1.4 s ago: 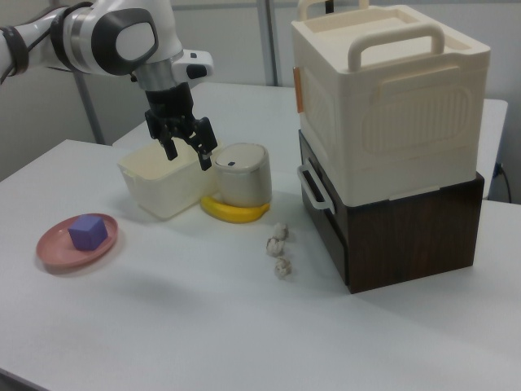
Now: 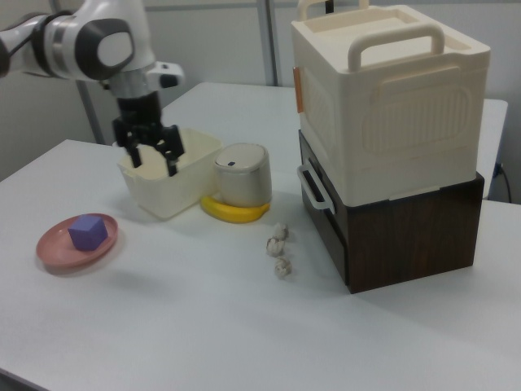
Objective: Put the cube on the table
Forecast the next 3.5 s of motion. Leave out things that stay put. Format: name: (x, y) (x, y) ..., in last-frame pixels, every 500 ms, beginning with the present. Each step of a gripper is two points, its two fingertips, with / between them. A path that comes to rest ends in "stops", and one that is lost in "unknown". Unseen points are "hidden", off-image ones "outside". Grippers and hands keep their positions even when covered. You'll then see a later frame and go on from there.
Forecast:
purple cube: (88, 232) (88, 232) (88, 232) (103, 228) (122, 222) (142, 217) (178, 244) (181, 243)
gripper: (177, 174)/(144, 166) (135, 195)/(101, 192) (110, 215)/(78, 213) (100, 229)/(71, 226) (99, 233)/(80, 232) (143, 220)/(123, 220) (194, 240)/(168, 239) (205, 185)/(170, 181)

